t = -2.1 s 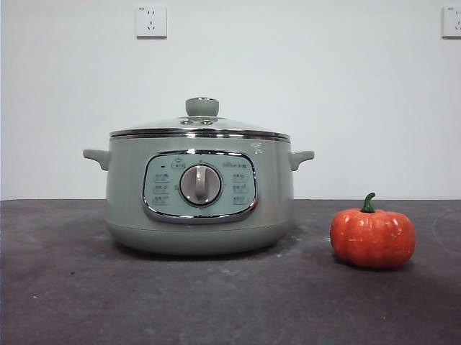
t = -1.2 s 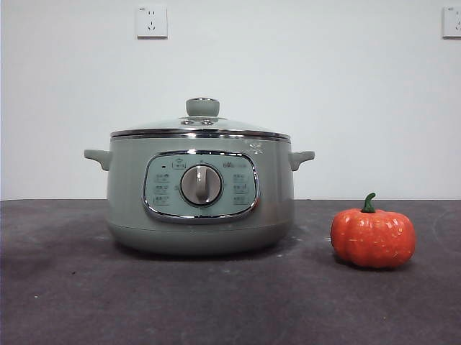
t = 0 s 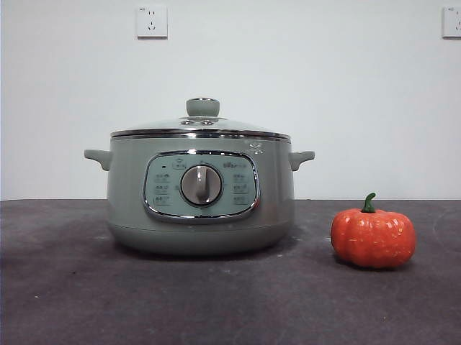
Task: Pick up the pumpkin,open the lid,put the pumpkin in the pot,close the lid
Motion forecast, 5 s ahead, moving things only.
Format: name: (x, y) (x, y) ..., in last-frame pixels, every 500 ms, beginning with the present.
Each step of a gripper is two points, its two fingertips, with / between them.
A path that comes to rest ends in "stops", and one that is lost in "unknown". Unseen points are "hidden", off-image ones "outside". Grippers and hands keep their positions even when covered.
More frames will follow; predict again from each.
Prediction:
orange pumpkin: (373, 236) (373, 236) (373, 236) (373, 186) hidden hidden hidden hidden hidden hidden (305, 29)
left gripper: outside outside outside outside outside (91, 23)/(122, 11) (176, 87)/(217, 69) (184, 115)/(224, 110) (189, 114)/(218, 112) outside outside
right gripper: outside (354, 133)/(420, 155) (339, 231)/(410, 229) (342, 184)/(406, 177) outside outside outside outside outside outside (279, 21)/(334, 33)

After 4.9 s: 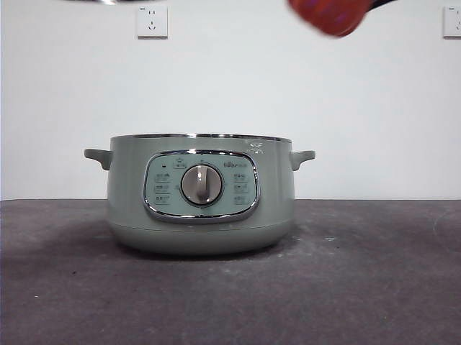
orange pumpkin: (330, 7) (210, 111) hidden hidden hidden hidden hidden hidden hidden hidden hidden
glass lid with green knob: hidden hidden hidden hidden (157, 49) (187, 95) (199, 116) (202, 123) stops
left gripper: outside outside outside outside (143, 20)/(179, 24) (174, 75)/(205, 74) (187, 101)/(216, 99) (191, 112)/(220, 110) (189, 113)/(218, 111) (178, 99)/(220, 89) outside
right gripper: (303, 0)/(360, 11) (188, 104)/(237, 115) (188, 167)/(237, 170) (235, 40)/(291, 48) outside outside outside outside outside outside outside

